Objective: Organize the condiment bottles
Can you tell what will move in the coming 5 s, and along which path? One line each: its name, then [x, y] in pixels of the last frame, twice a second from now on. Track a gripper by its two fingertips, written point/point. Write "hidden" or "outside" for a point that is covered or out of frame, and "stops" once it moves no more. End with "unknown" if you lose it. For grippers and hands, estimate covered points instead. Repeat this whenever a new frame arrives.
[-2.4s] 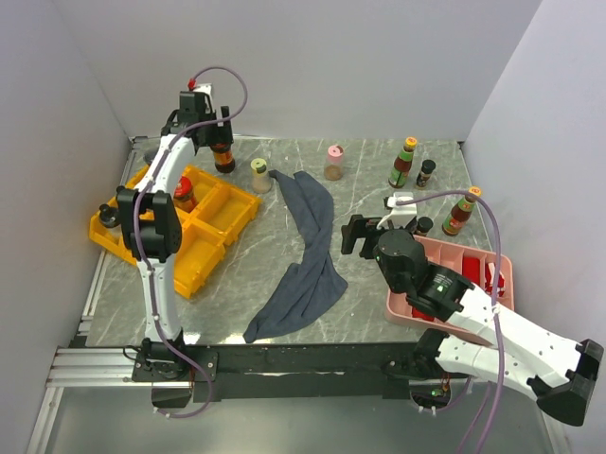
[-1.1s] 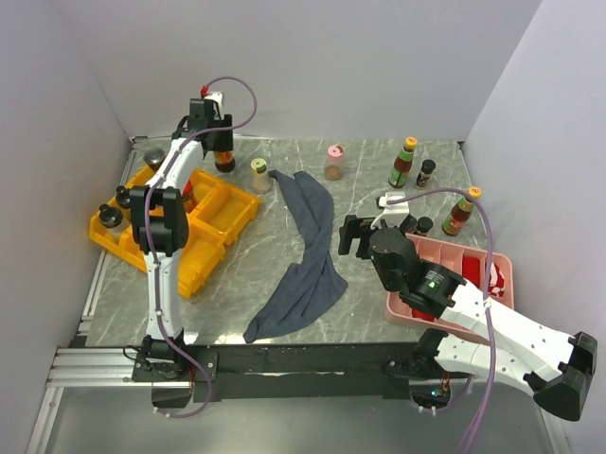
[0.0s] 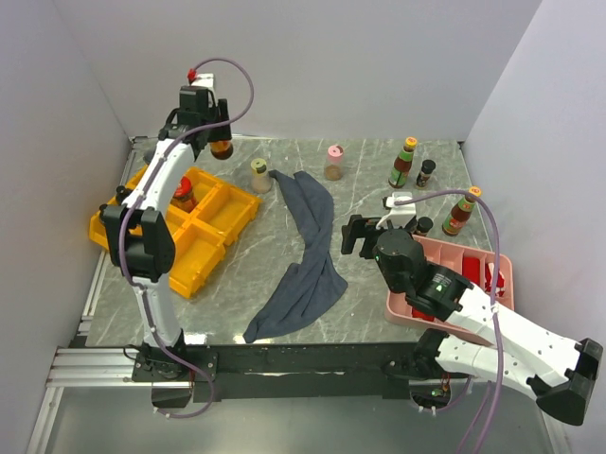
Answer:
red-lidded sauce jar: [220, 141] [212, 153] [204, 166] [196, 178] stops
robot's left gripper: [205, 131]/[227, 130] [185, 159]/[206, 157] [180, 165]/[201, 162] [180, 168]/[201, 165] [181, 170]/[202, 167] [180, 170]/[201, 168] [181, 172]/[203, 169] [177, 168]/[202, 164] [174, 136]/[207, 130] [231, 150]/[258, 153] [245, 160]/[269, 164]

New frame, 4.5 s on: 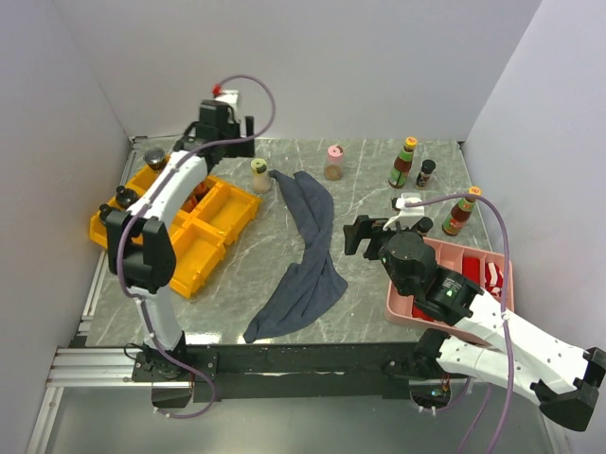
yellow-capped spice shaker: [260, 176] [260, 176] [260, 176] [259, 175] [256, 176] [230, 173] [193, 194] [166, 204] [165, 208] [165, 210] hidden
robot's left gripper: [224, 146]/[252, 148] [245, 161]/[269, 165] [249, 163]/[267, 166] [252, 162]/[265, 164] [249, 163]/[262, 164] [222, 152]/[237, 151] [174, 186]/[190, 181] [147, 195]/[161, 188] [148, 200]/[162, 191] [143, 205]/[156, 196] [146, 214]/[159, 205]

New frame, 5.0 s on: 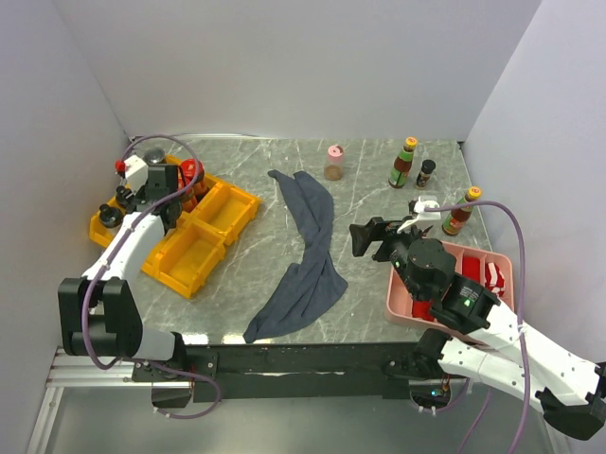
pink-capped spice shaker: [333, 163] [333, 163] [333, 163] [333, 163] [333, 163] [333, 163] [334, 164] [341, 171] [347, 177] [310, 195] [268, 232]
robot's left gripper: [147, 214]/[160, 205] [154, 218]/[166, 209] [150, 221]/[175, 202] [152, 180]/[182, 162] [232, 194]/[261, 197] [234, 199]/[262, 203] [224, 196]/[253, 197] [219, 194]/[248, 194] [209, 192]/[240, 191] [187, 193]/[220, 187] [175, 193]/[208, 185]
robot's right gripper: [352, 224]/[386, 223] [353, 224]/[387, 223] [351, 225]/[385, 223] [341, 225]/[376, 224] [345, 163]/[381, 168] [335, 147]/[365, 150] [326, 150]/[353, 152] [324, 146]/[346, 148] [340, 163]/[356, 163] [309, 179]/[327, 178] [261, 221]/[278, 216]

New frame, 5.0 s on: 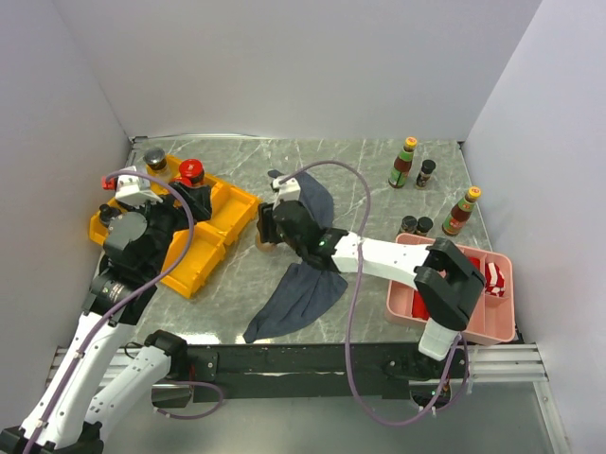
pink-capped spice shaker: [265, 235] [263, 250] [262, 253] [262, 253] [262, 253] [262, 253] [262, 253] [257, 251] [234, 243] [204, 215] [162, 219]
robot's left gripper: [175, 193]/[208, 185] [175, 193]/[208, 185] [178, 193]/[210, 185] [180, 194]/[209, 180] [223, 218]/[253, 210] [247, 244]/[274, 244] [251, 247]/[268, 247] [248, 245]/[264, 243] [226, 236]/[243, 231] [197, 211]/[213, 201] [137, 222]/[146, 205]
robot's right gripper: [259, 223]/[277, 218] [251, 247]/[271, 241] [248, 250]/[279, 239] [280, 230]/[315, 220] [318, 234]/[354, 227] stops

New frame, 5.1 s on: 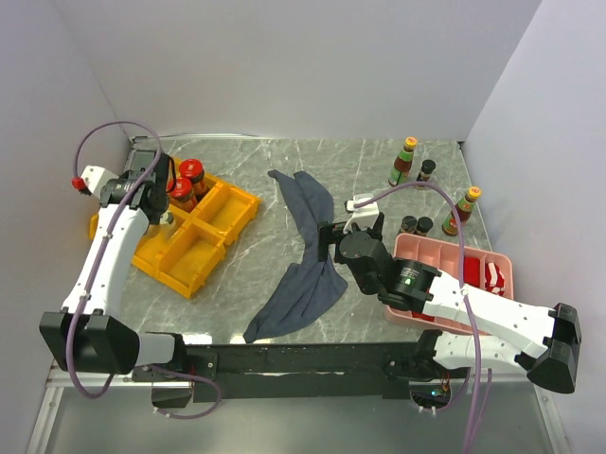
pink-capped spice shaker: [150, 220] [153, 231] hidden hidden hidden hidden [146, 237] hidden hidden hidden hidden
robot's left gripper: [135, 224]/[143, 207] [142, 235]/[148, 219] [147, 241]/[152, 226] [148, 244]/[154, 229] [148, 243]/[154, 229] [149, 245]/[157, 224] [135, 223]/[149, 189] [173, 206]/[199, 186] [214, 215]/[242, 212] [212, 217]/[241, 214] [206, 215]/[236, 212]
robot's right gripper: [320, 234]/[355, 228] [319, 234]/[355, 228] [319, 235]/[354, 228] [319, 235]/[354, 228] [319, 235]/[354, 228] [319, 235]/[354, 228] [319, 235]/[354, 228] [337, 206]/[372, 210] [432, 185]/[459, 206] [464, 182]/[488, 204] [462, 185]/[482, 198]

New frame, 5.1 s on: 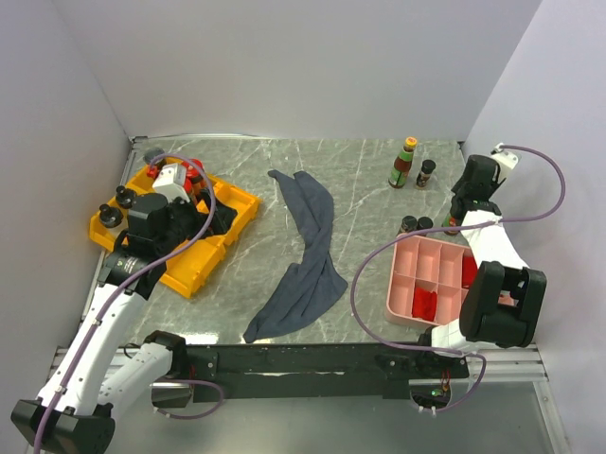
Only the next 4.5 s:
yellow-capped sauce bottle: [460, 212] [450, 215] [428, 204] [377, 194] [318, 205] [288, 217] [277, 227] stops
robot's left gripper: [205, 214]/[235, 211] [202, 213]/[232, 210] [198, 215]/[229, 211] [192, 214]/[223, 210] [182, 213]/[214, 207] [178, 213]/[210, 205] [178, 213]/[211, 205] [179, 213]/[212, 205] [202, 210]/[231, 200] [251, 207]/[280, 204]
robot's right gripper: [468, 185]/[479, 193] [457, 187]/[469, 192] [433, 179]/[445, 183] [379, 166]/[392, 167] [307, 182]/[319, 180] [275, 197]/[287, 193] [264, 211]/[276, 206] [260, 206]/[290, 194] [316, 193]/[354, 190] [334, 224]/[369, 222]

